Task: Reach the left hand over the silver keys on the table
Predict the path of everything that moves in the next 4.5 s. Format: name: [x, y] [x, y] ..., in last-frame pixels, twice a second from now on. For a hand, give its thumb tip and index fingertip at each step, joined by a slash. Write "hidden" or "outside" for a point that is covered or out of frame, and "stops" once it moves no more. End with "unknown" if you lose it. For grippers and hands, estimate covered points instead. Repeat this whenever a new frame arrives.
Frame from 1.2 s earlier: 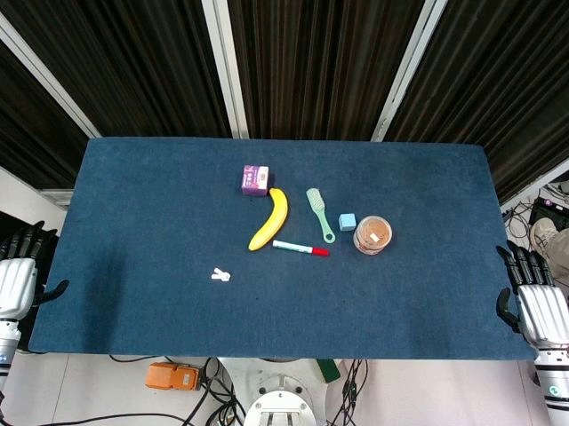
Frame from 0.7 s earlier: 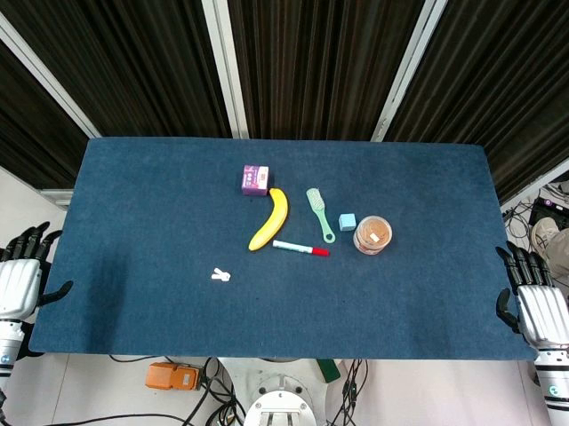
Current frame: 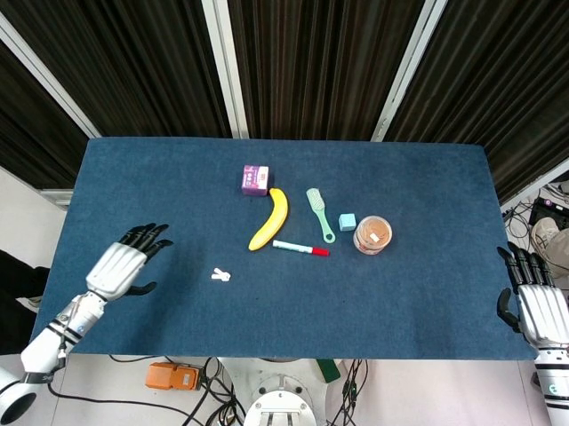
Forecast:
left robot hand: [156, 284]/[172, 242] [206, 294]/[227, 267] [221, 289]/[237, 269] [222, 285]/[236, 269] [221, 285]/[232, 270] [220, 285]/[230, 271] [222, 283]/[230, 271] [225, 280]/[229, 272] [223, 276]/[227, 270] [215, 252]/[221, 245]

